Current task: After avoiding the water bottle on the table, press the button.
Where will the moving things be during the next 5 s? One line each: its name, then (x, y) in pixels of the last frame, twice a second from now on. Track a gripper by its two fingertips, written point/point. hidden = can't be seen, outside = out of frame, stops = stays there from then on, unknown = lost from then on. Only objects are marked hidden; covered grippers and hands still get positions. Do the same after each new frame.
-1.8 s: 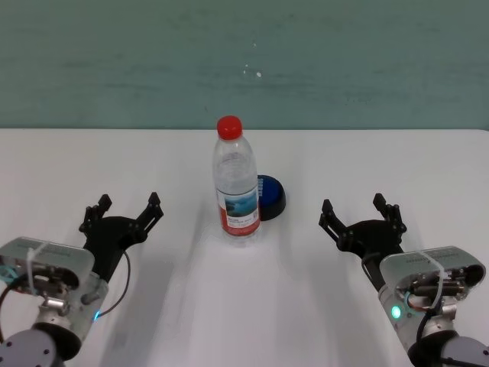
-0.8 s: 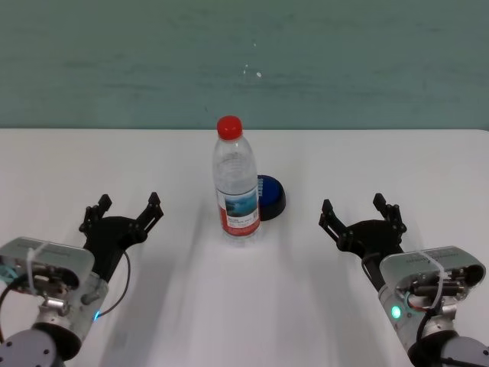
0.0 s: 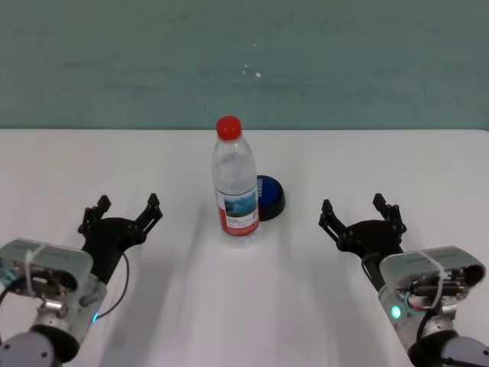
left gripper: (105, 198)/(153, 196) (101, 211)/(152, 213) (123, 222)/(172, 233) (145, 234)/(192, 252) (153, 238)/(199, 260) (148, 237)/(194, 260) (132, 227)/(177, 252) (98, 203)/(142, 231) (96, 177)/(138, 205) (113, 160)/(152, 186) (136, 148)/(173, 174)

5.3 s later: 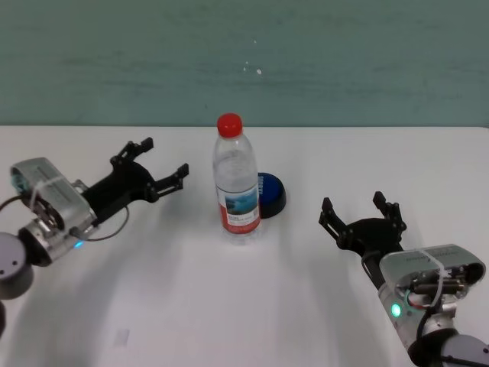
left gripper: (150, 141)/(186, 166) (167, 141)/(201, 167) (170, 139)/(204, 166) (171, 140)/(206, 166) (177, 141)/(211, 167) (171, 143)/(206, 168) (172, 143)/(206, 168) (149, 160)/(186, 186) (124, 180)/(165, 206) (106, 206)/(152, 230) (121, 221)/(171, 240)

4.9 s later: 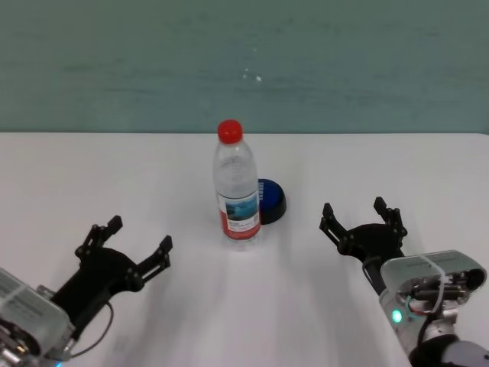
left gripper: (118, 219)/(168, 238) (133, 229)/(183, 249) (148, 240)/(198, 261) (164, 251)/(212, 272) (151, 243)/(200, 265) (145, 235)/(195, 257) (145, 232)/(194, 253) stops
right gripper: (328, 206)/(379, 200) (328, 205)/(379, 200) (327, 205)/(378, 200) (327, 205)/(378, 200) (327, 205)/(378, 199) (327, 204)/(378, 198) (328, 201)/(379, 196) (331, 198)/(382, 193) (333, 196)/(384, 190) (338, 195)/(386, 182) (344, 195)/(388, 174)

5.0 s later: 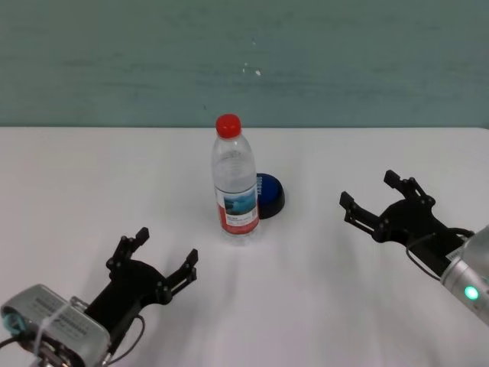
right gripper: (344, 195)/(388, 174) (338, 211)/(380, 186) (333, 227)/(373, 198) (329, 239)/(367, 206) (330, 244)/(368, 211) (333, 237)/(373, 204) (333, 238)/(372, 205) (338, 210)/(377, 180) (342, 180)/(380, 151) (324, 176)/(359, 148) (306, 171)/(338, 144)

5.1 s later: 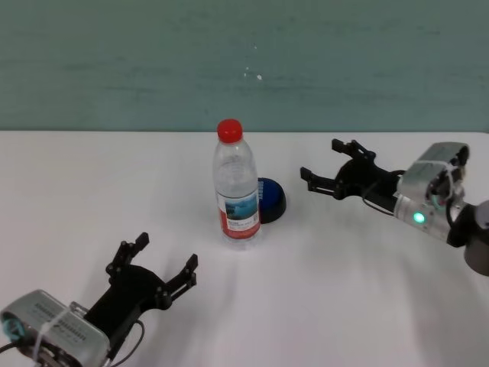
right gripper: (303, 171)/(334, 143) (289, 168)/(319, 141) (276, 163)/(306, 135) (267, 171)/(296, 144) (267, 178)/(296, 151) (267, 183)/(296, 153) (267, 185)/(297, 155) (271, 170)/(301, 143) (276, 158)/(306, 131) (308, 157)/(341, 130) (340, 156)/(375, 130)

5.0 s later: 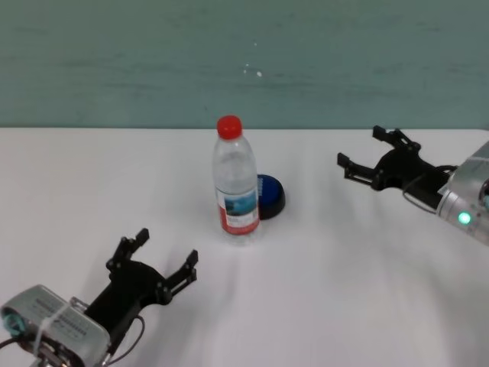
right gripper: (340, 156)/(375, 130) (347, 173)/(387, 148) (355, 190)/(398, 166) (314, 221)/(353, 194) (308, 237)/(344, 213) (311, 236)/(347, 214) (316, 238)/(352, 216) (319, 235)/(356, 214) (322, 231)/(358, 211) (321, 227)/(358, 206) (319, 226)/(355, 206)

